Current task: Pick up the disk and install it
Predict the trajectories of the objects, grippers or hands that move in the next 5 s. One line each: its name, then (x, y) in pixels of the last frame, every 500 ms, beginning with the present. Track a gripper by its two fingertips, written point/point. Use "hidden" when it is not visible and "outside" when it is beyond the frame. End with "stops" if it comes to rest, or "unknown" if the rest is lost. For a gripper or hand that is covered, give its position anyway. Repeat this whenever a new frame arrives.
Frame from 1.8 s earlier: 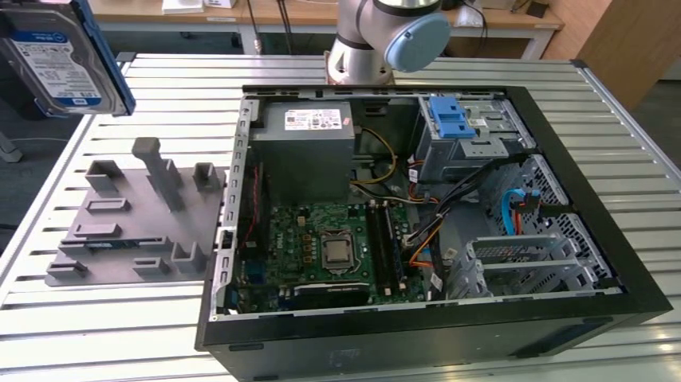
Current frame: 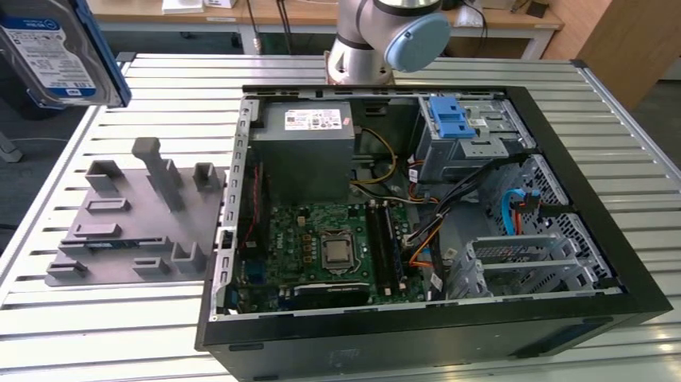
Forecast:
gripper: (10, 11)/outside (7, 8)/outside (5, 4)/outside (3, 1)/outside outside outside outside outside outside outside/(3, 11) outside/(7, 11)

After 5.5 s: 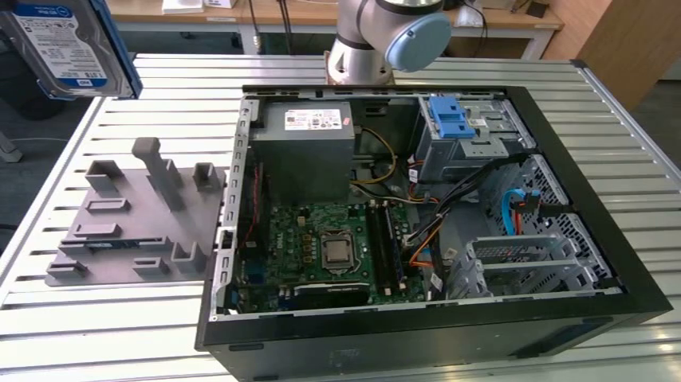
hard disk in blue caddy: (66, 41) (66, 40) (67, 39) (70, 39) (72, 39) (75, 39) (78, 39) (82, 39) (86, 39) stops
gripper: outside/(8, 11) outside/(5, 8) outside/(7, 7) outside/(12, 7) outside/(15, 7) outside/(18, 7) outside/(21, 7) outside/(25, 7) outside/(30, 7) stops

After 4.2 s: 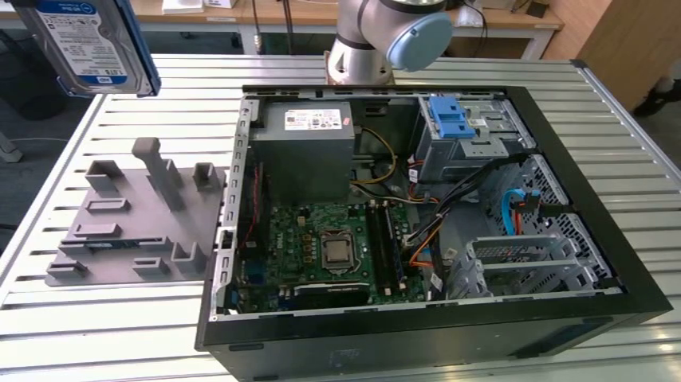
hard disk in blue caddy: (87, 39) (88, 38) (89, 37) (90, 37) (92, 40) (92, 41) (95, 42) (99, 43) (104, 44) (108, 44) (111, 44)
gripper: outside/(31, 7) outside/(32, 7) outside/(32, 6) outside/(33, 6) outside/(34, 8) outside/(34, 9) outside/(38, 10) outside/(43, 10) outside/(49, 11) outside/(53, 11) outside/(56, 11)

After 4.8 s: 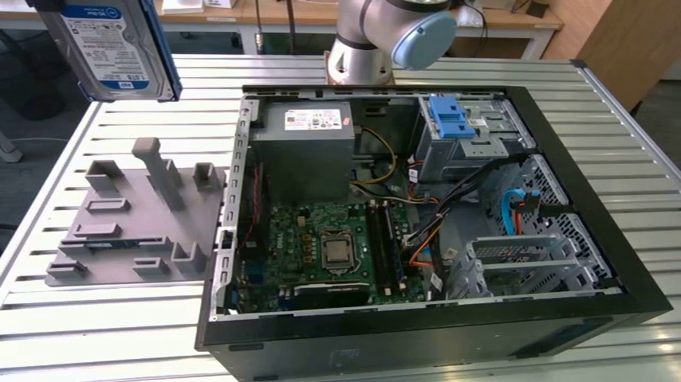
hard disk in blue caddy: (110, 44) (112, 44) (115, 44) (118, 44) (121, 45) (124, 45) (127, 45) (131, 46) (134, 46) (138, 46) (143, 46)
gripper: outside/(55, 11) outside/(58, 12) outside/(61, 12) outside/(64, 12) (79, 0)/(68, 12) (83, 0)/(72, 12) (86, 0)/(75, 13) (90, 1)/(79, 13) (94, 2)/(83, 14) (97, 2)/(87, 15) (102, 2)/(92, 15)

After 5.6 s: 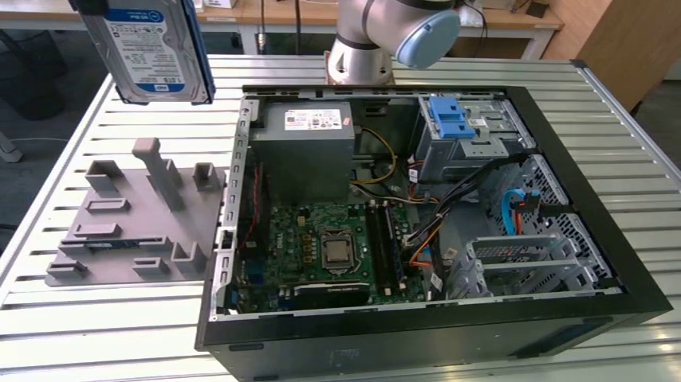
hard disk in blue caddy: (148, 47) (151, 47) (155, 47) (159, 47) (162, 47) (165, 47) (168, 47) (172, 47) (175, 47) stops
gripper: (108, 3)/(98, 15) (112, 3)/(103, 15) (116, 3)/(107, 15) (120, 3)/(111, 15) (124, 3)/(116, 15) (128, 3)/(119, 15) (131, 3)/(123, 15) (135, 3)/(127, 15) (139, 3)/(131, 15) stops

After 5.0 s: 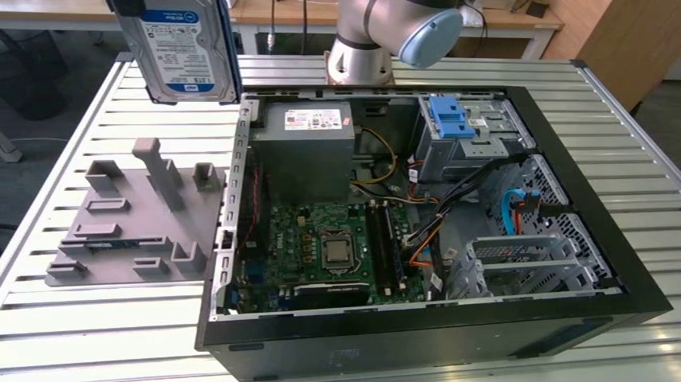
gripper: (143, 3)/(135, 16) (145, 4)/(137, 16) (146, 4)/(138, 16) (147, 4)/(139, 16) (148, 4)/(141, 16) (150, 4)/(142, 16) (152, 4)/(144, 17) (153, 5)/(146, 17) stops

